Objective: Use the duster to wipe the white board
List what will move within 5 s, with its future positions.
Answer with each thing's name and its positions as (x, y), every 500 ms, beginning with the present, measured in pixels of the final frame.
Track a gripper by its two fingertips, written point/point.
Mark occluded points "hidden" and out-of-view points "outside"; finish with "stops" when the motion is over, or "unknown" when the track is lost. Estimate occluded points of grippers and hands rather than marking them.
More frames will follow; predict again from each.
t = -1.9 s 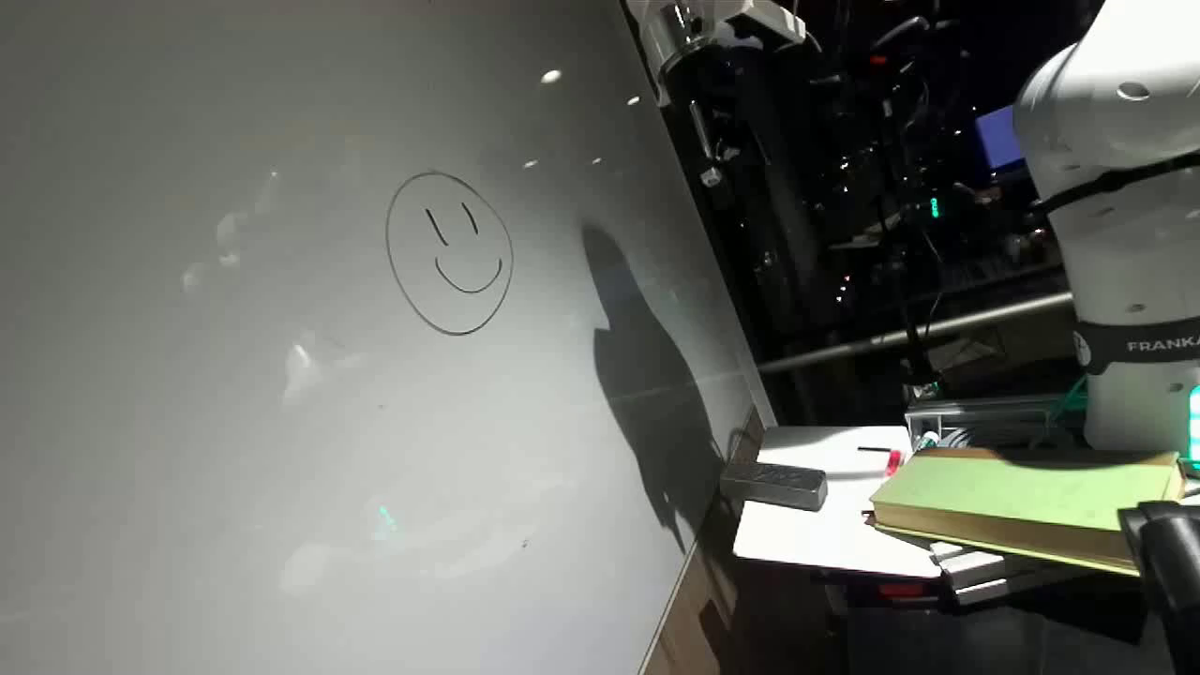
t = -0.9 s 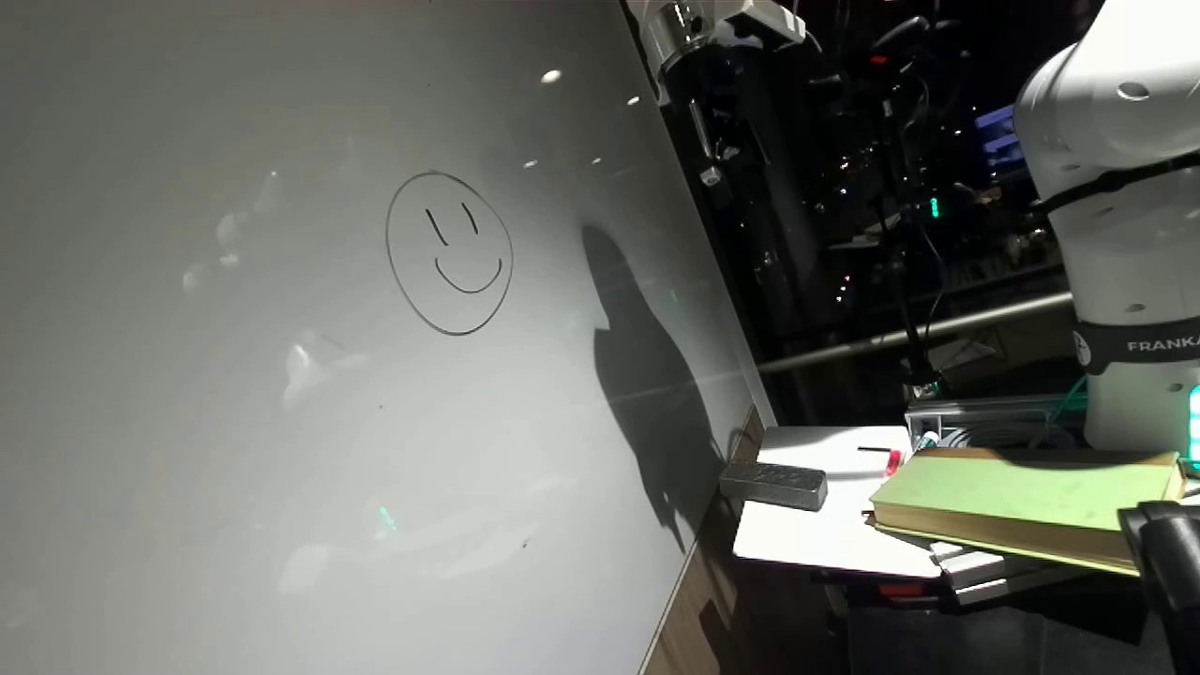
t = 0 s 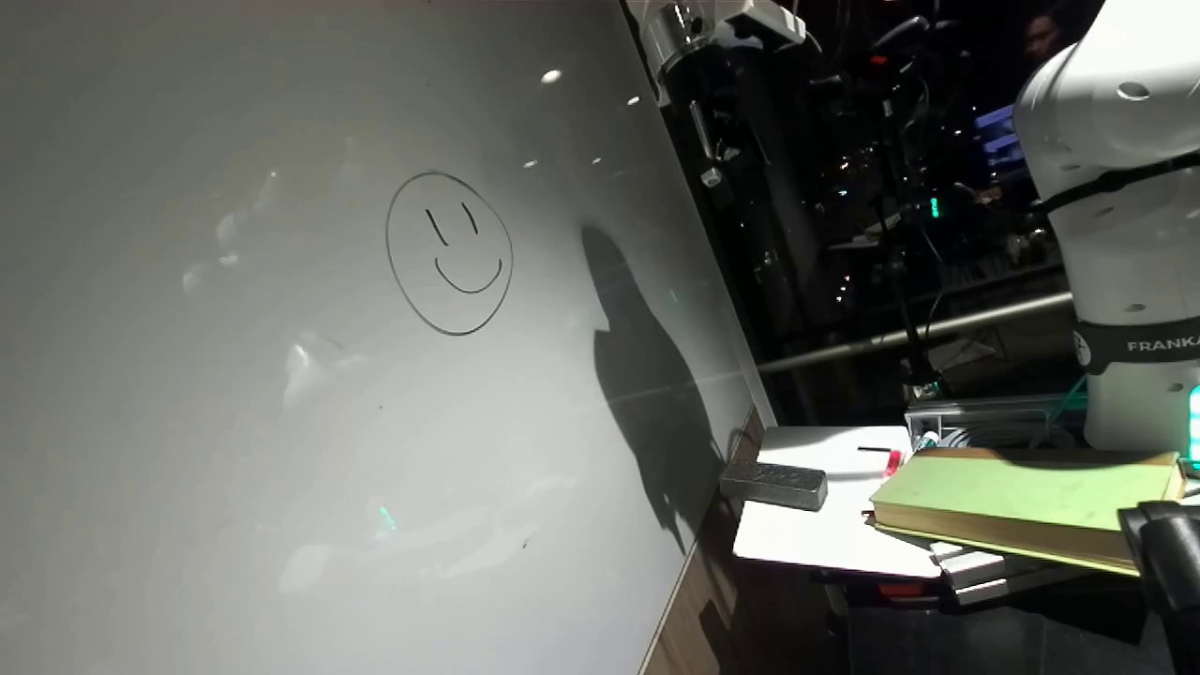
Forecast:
black rectangular duster: (773, 486) (773, 486) (773, 486) (773, 486) (773, 486) (773, 486) (773, 486) (756, 475) (729, 458) (701, 440) (642, 395)
gripper: (763, 204)/(729, 207) (760, 241)/(734, 247) (762, 307)/(738, 327) (748, 366)/(723, 396) (765, 404)/(745, 441) (778, 428)/(761, 468) (776, 442)/(758, 483) (773, 460)/(761, 492) (770, 469)/(760, 494) (718, 437)/(702, 458) (618, 342)/(594, 353)

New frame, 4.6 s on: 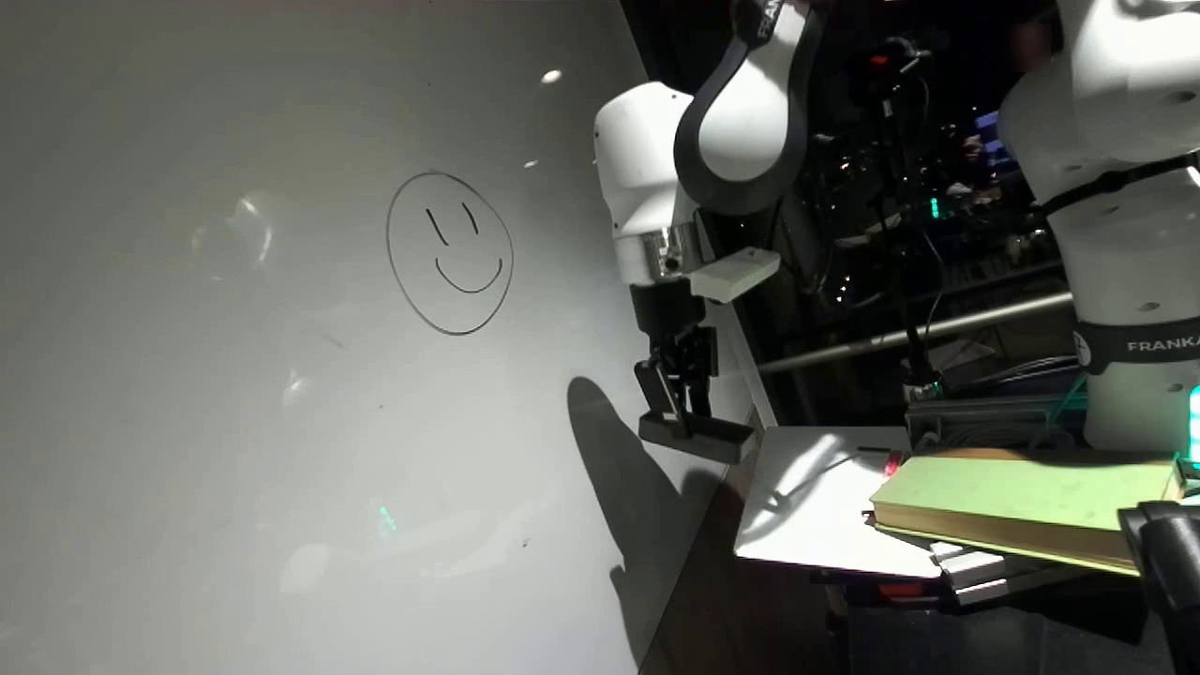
black rectangular duster: (696, 437) (628, 385) (560, 332) (499, 286) (472, 241) (461, 183) (483, 197) (529, 250) (485, 265) (401, 285) (399, 287)
gripper: (703, 420)/(685, 439) (596, 326)/(570, 336) (553, 307)/(525, 316) (523, 297)/(492, 304) (508, 257)/(475, 263) (493, 192)/(460, 197) (521, 208)/(493, 217) (566, 259)/(543, 272) (527, 267)/(498, 280) (441, 292)/(401, 307) (442, 293)/(403, 309)

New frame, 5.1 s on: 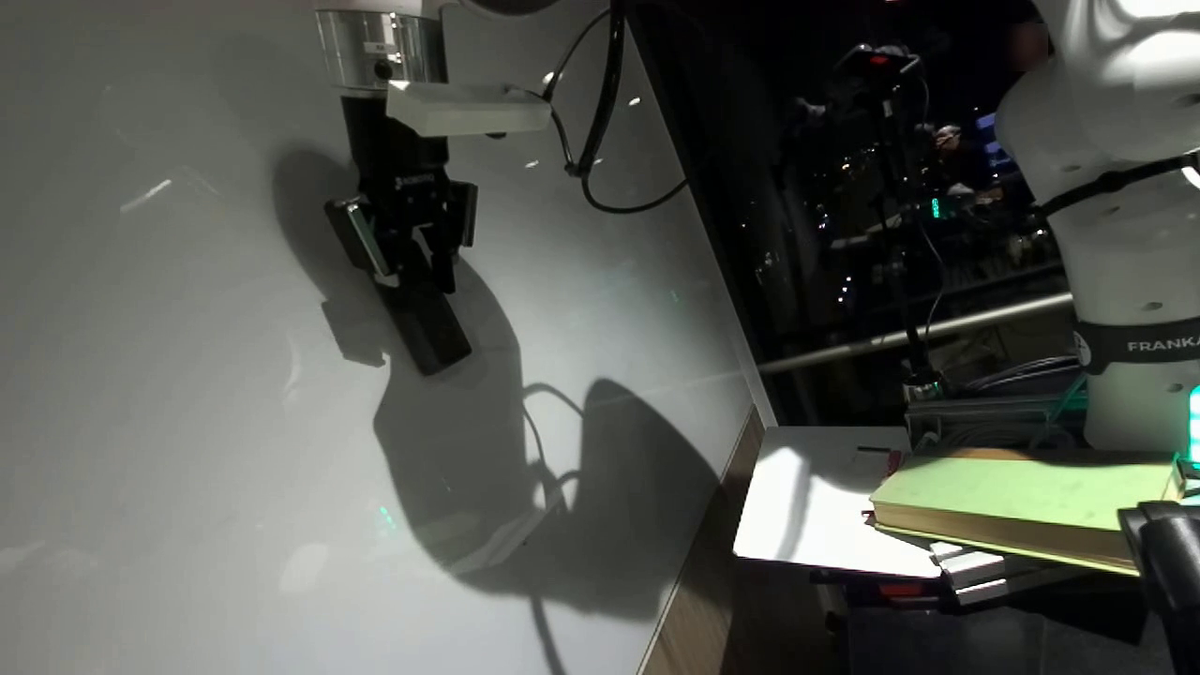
black rectangular duster: (399, 287) (407, 244) (414, 201) (417, 170) (403, 184) (389, 198) (446, 247) (566, 328) (688, 390) (766, 431) (799, 458)
gripper: (443, 291)/(405, 307) (465, 260)/(430, 275) (472, 218)/(439, 232) (454, 162)/(419, 173) (408, 131)/(367, 138) (411, 185)/(371, 197) (461, 246)/(427, 262) (579, 330)/(558, 351) (708, 371)/(701, 397) (790, 412)/(789, 440) (795, 433)/(795, 462)

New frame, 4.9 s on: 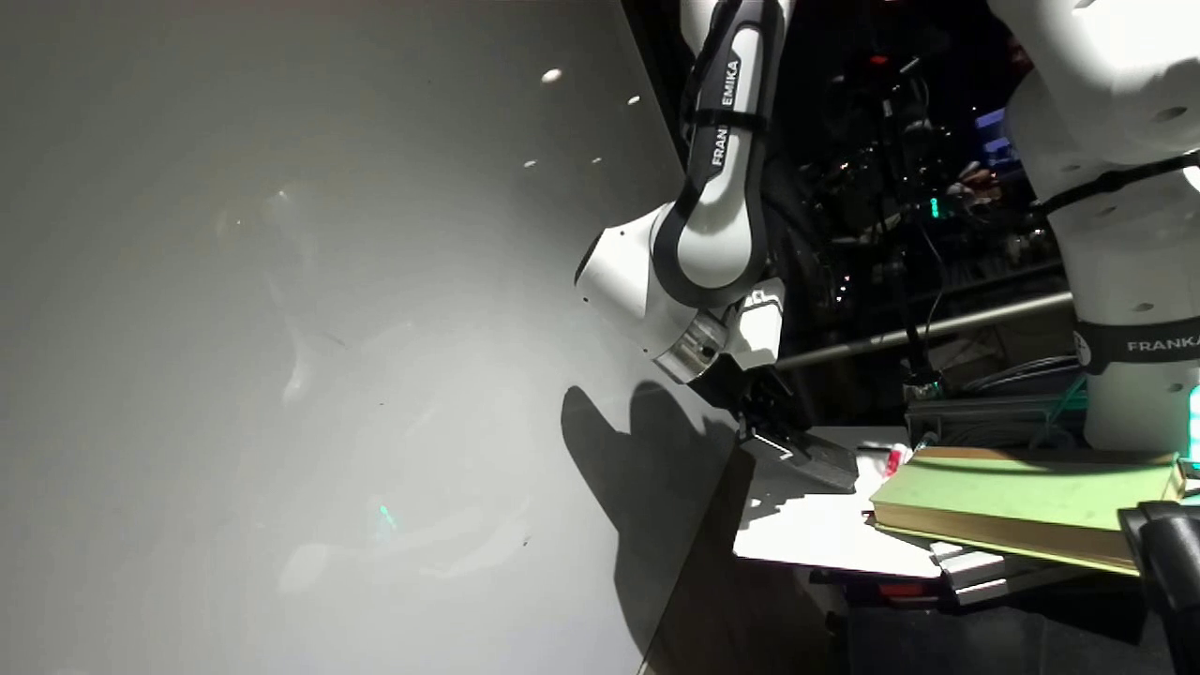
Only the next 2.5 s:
black rectangular duster: (801, 456) (795, 463) (789, 470) stops
gripper: (803, 430)/(803, 458) (779, 441)/(778, 469) (774, 447)/(772, 475) (780, 450)/(778, 477) (768, 431)/(761, 476) (723, 381)/(707, 418)

